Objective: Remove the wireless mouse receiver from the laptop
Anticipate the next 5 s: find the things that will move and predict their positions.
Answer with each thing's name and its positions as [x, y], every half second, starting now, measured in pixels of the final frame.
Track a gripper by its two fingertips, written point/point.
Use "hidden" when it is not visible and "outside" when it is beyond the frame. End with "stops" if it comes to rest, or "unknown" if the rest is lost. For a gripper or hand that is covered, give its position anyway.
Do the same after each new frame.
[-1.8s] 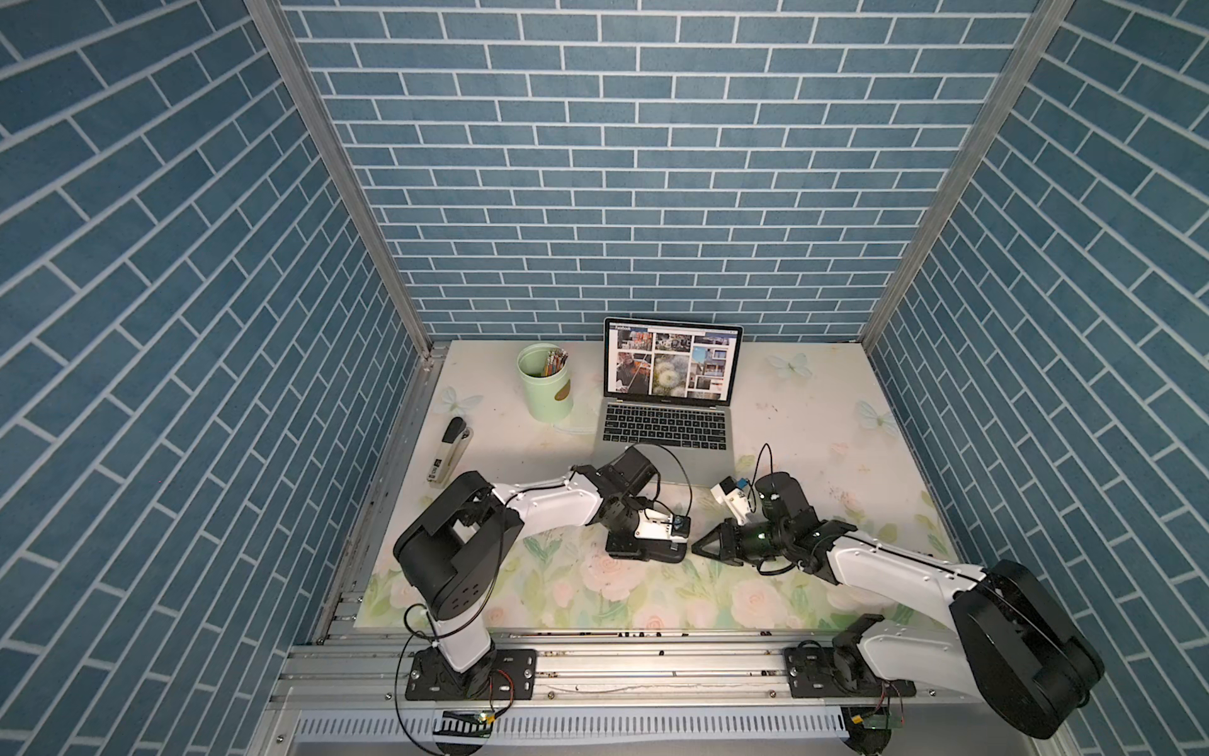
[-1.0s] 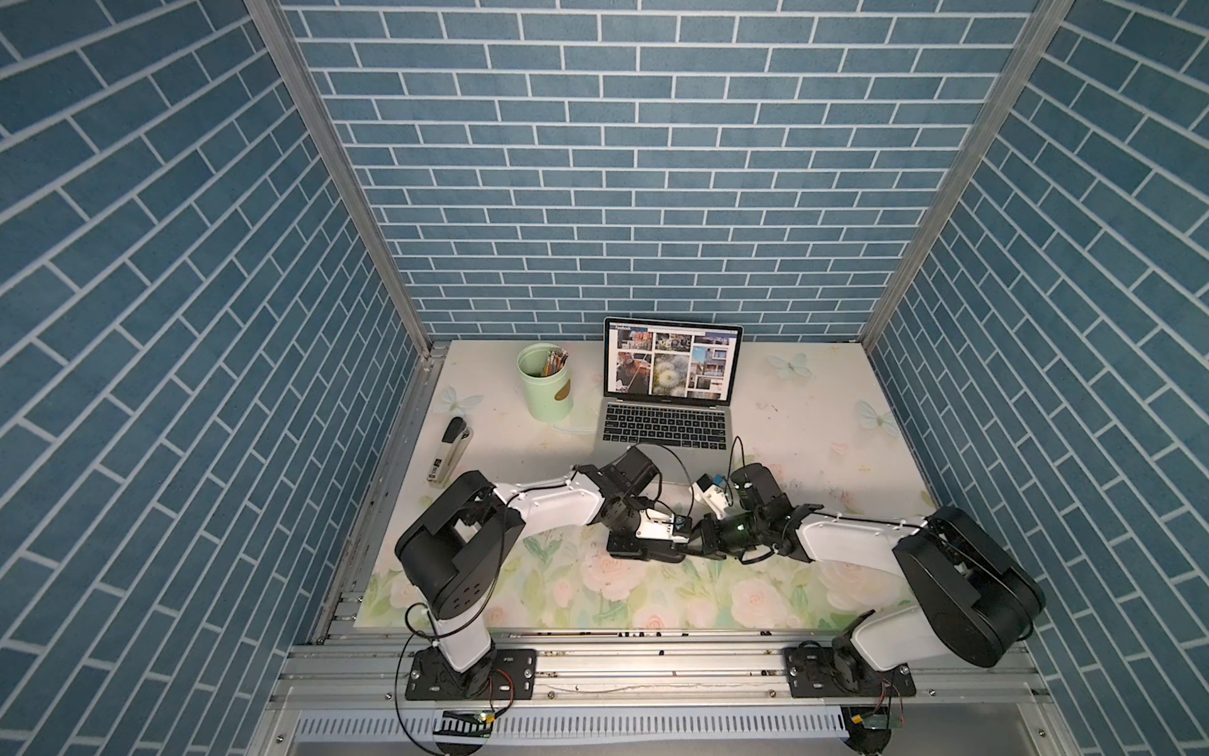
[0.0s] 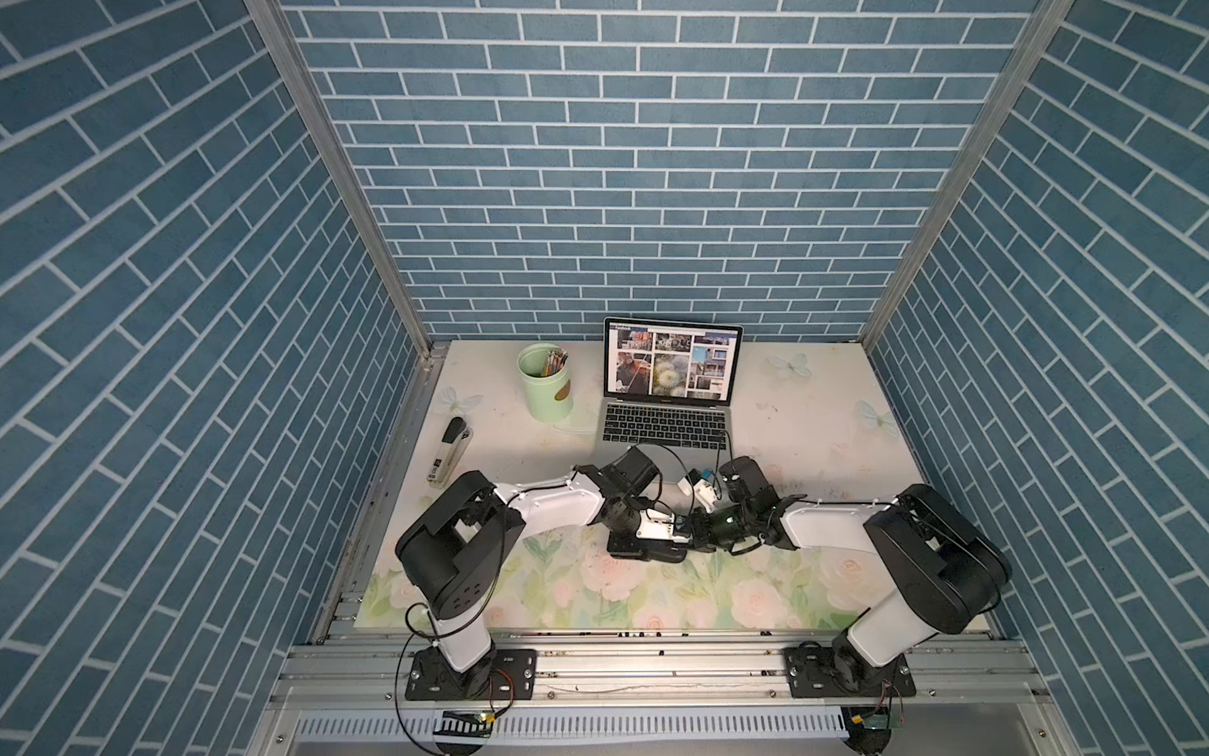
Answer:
black wireless mouse: [648, 546] [648, 546] [648, 546] [649, 546] [650, 546] [650, 537] [651, 518] [648, 518] stops
left gripper: [644, 559]/[646, 535] [644, 559]/[646, 535] [644, 559]/[646, 535] [645, 559]/[647, 535] [646, 559]/[648, 535] [646, 551]/[648, 525] [645, 535]/[648, 506] [642, 535]/[646, 505] [640, 535]/[646, 505] [638, 535]/[646, 505] [622, 531]/[646, 491]
right gripper: [669, 541]/[671, 535] [673, 542]/[674, 537] [674, 544]/[676, 539] [682, 544]/[684, 538] [699, 541]/[700, 532] [717, 527]/[716, 512] [720, 509]/[719, 490] [681, 518]/[691, 517] [645, 518]/[654, 524] [629, 518]/[638, 527] [625, 518]/[635, 527]

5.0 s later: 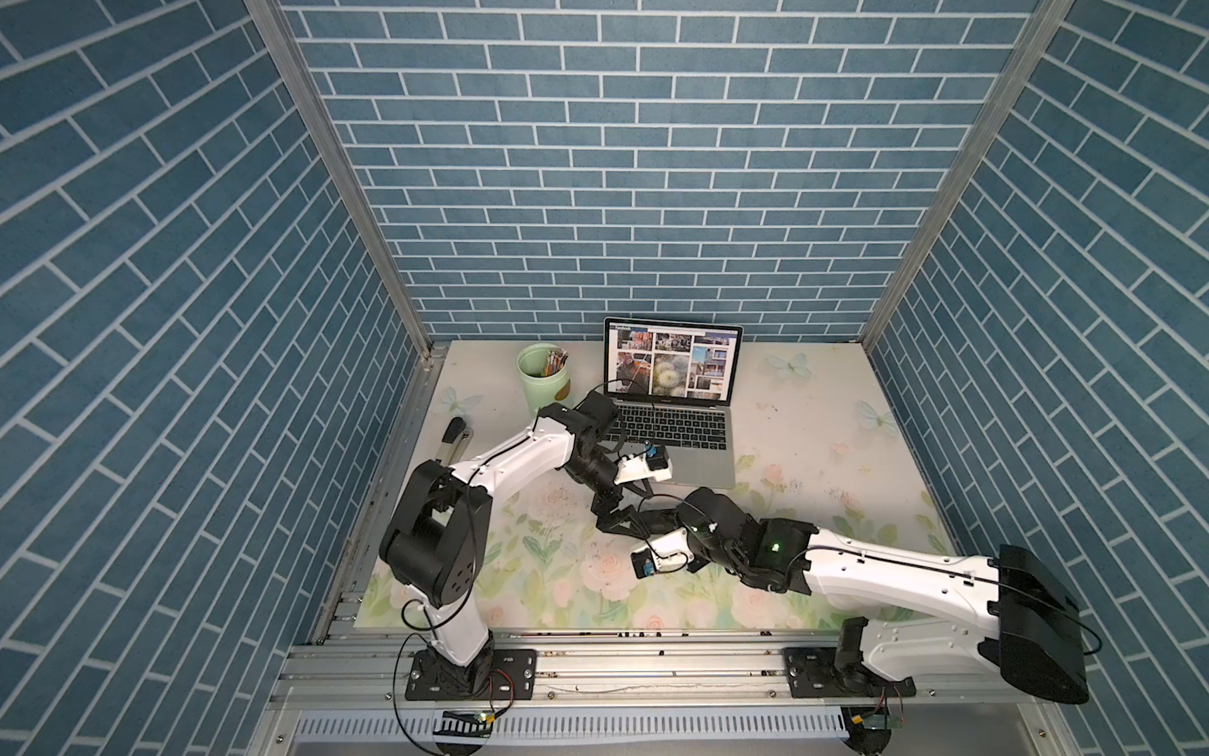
black wireless mouse: [640, 522] [703, 492] [735, 484] [760, 483] [776, 482] stops
left gripper: [622, 531]/[646, 491] [618, 473]/[599, 424] [596, 441]/[550, 405] [568, 416]/[502, 399] [553, 402]/[475, 396] [555, 404]/[480, 397] [549, 407]/[476, 400] [533, 412]/[467, 408] [516, 418]/[459, 417] [510, 434]/[456, 436] [515, 446]/[459, 449]
right gripper: [625, 518]/[635, 527] [690, 488]/[707, 483] [725, 485]/[742, 475] [754, 489]/[768, 476] [772, 491]/[785, 476] [773, 488]/[787, 472] [778, 477]/[798, 463] [795, 463]/[828, 454] [813, 450]/[858, 446] [815, 447]/[868, 445] [799, 448]/[852, 446]

